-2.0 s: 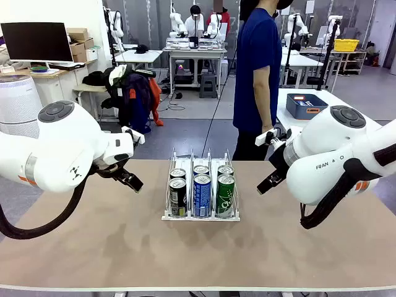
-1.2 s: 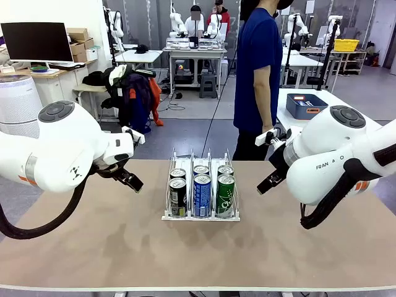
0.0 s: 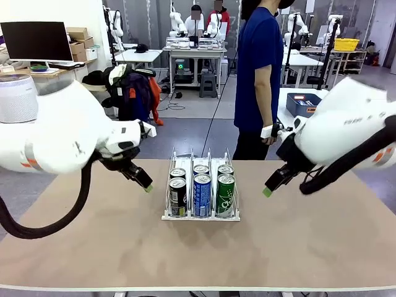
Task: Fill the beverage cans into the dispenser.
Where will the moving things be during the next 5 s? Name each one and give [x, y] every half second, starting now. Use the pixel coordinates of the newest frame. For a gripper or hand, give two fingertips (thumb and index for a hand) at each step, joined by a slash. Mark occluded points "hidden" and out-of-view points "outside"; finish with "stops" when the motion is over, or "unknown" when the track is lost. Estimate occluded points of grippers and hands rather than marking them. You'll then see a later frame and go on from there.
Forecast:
robot's left gripper: [149, 190]/[131, 177] [127, 162]/[118, 149] [117, 137]/[108, 125] [119, 139]/[113, 127] [102, 85]/[110, 81] [105, 66]/[111, 60] [105, 67]/[112, 62] [106, 67]/[112, 61] [116, 55]/[115, 51] [117, 50]/[113, 45] [118, 47]/[111, 41]
robot's right gripper: [284, 183]/[267, 194] [298, 154]/[287, 160] [307, 127]/[302, 133] [305, 125]/[301, 132] [308, 64]/[310, 66] [322, 27]/[319, 30] [321, 28]/[319, 30] [321, 28]/[319, 30] [322, 23]/[319, 23] [325, 20]/[319, 20] [326, 30]/[316, 32]

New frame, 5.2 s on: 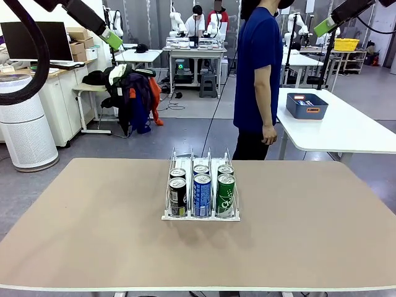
blue-gray plastic bin: [307, 106] [307, 106] [307, 106] [307, 106] [307, 106] [302, 100] [296, 95] [278, 101] [239, 108] [194, 112] [181, 114]
hand on the left: [276, 139]/[271, 144] [276, 139]/[271, 144] [276, 139]/[271, 144] [290, 127]/[285, 132] [318, 107]/[314, 113] [308, 100]/[303, 106] [292, 95]/[288, 101] [262, 98]/[258, 105] [215, 102]/[210, 109] [163, 101]/[157, 108] [148, 104]/[143, 111]
hand on the right: outside outside outside outside outside [295, 88]/[299, 90] [295, 85]/[299, 86] [288, 91]/[293, 90] [262, 98]/[267, 99] [226, 103]/[231, 108] [214, 104]/[220, 110]

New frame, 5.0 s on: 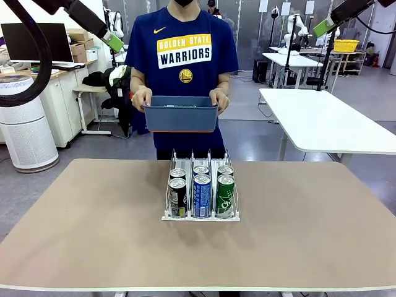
blue-gray plastic bin: [181, 114] [186, 113] [195, 112] [198, 109] [197, 108] [189, 106] [184, 107] [183, 109] stops
green and white soda can: [181, 113] [186, 112] [196, 110] [199, 105] [207, 73] [251, 68] [276, 78] [276, 76] stops
hand on the left: [148, 104]/[143, 111] [153, 103]/[147, 110] [162, 101]/[156, 109] [166, 99]/[159, 106] [165, 99]/[158, 106] [157, 95]/[150, 103] [152, 96]/[145, 103] [151, 97]/[144, 105] stops
hand on the right: [214, 104]/[220, 110] [220, 103]/[225, 108] [216, 95]/[225, 96] [198, 96]/[203, 103] [211, 68]/[206, 76] [248, 64]/[253, 75] [267, 73]/[284, 87] [266, 72]/[285, 85] stops

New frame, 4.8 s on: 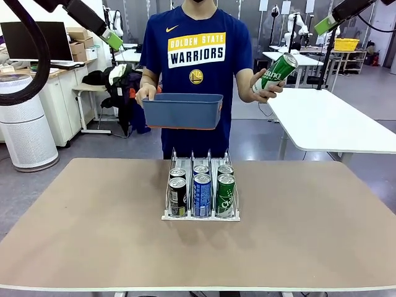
robot's right gripper: [327, 29]/[317, 31] [324, 32]/[312, 36] [311, 48]/[300, 52] [303, 55]/[292, 56] [300, 61]/[289, 61] [294, 66]/[283, 65] [291, 69]/[280, 68] [291, 69]/[280, 68] [288, 71]/[280, 70] stops

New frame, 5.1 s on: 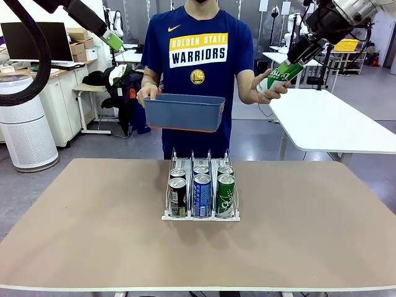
blue-gray plastic bin: [184, 113] [184, 113] [184, 113] [184, 113] [180, 110] [181, 109] [192, 106] [197, 103] [199, 103] stops
green and white soda can: [280, 77] [280, 77] [280, 77] [280, 77] [280, 78] [280, 79] [280, 79] [280, 81] [290, 108] [299, 140] [293, 161]
hand on the left: [153, 99]/[145, 106] [153, 99]/[145, 106] [153, 99]/[145, 106] [153, 99]/[145, 106] [149, 97]/[141, 105] [149, 96]/[141, 104] [160, 94]/[153, 101] [165, 91]/[158, 99] [167, 91]/[160, 99] stops
hand on the right: [270, 70]/[290, 83] [270, 69]/[290, 82] [270, 69]/[290, 82] [270, 69]/[290, 82] [270, 62]/[297, 94] [267, 78]/[297, 104] [237, 89]/[247, 105] [232, 87]/[236, 103] [234, 86]/[237, 102] stops
robot's right gripper: [287, 72]/[280, 72] [287, 71]/[280, 70] [287, 71]/[280, 71] [287, 72]/[280, 71] [287, 73]/[280, 72] [287, 73]/[280, 72] [287, 73]/[280, 72] [287, 74]/[280, 73] [300, 89]/[289, 88] [308, 136]/[295, 137] [301, 154]/[289, 154]

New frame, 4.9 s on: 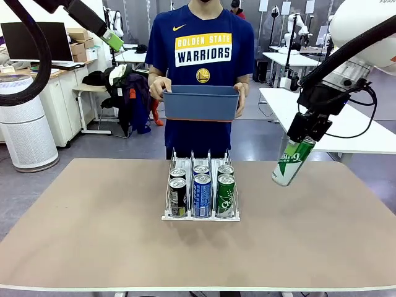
green and white soda can: [294, 161] [290, 163] [279, 166] [263, 171] [259, 175] [255, 185] [246, 191] [239, 190] [235, 186] [233, 187] [229, 191]
green and white soda can: [225, 196] [225, 196] [225, 196] [225, 196] [225, 196] [225, 196] [225, 196] [224, 193] [221, 188] [221, 186] [221, 185]
green and white soda can: [225, 184] [225, 184] [225, 184] [225, 184] [225, 184] [225, 184] [225, 184] [224, 183] [224, 179] [224, 176] [223, 175]
robot's right gripper: [300, 154]/[289, 154] [304, 154]/[292, 154] [278, 160]/[263, 162] [266, 164]/[252, 170] [266, 167]/[252, 172] [263, 178]/[249, 184] [252, 185]/[239, 192] [244, 181]/[231, 187] [242, 178]/[229, 184] [238, 179]/[226, 184] [233, 183]/[220, 188]

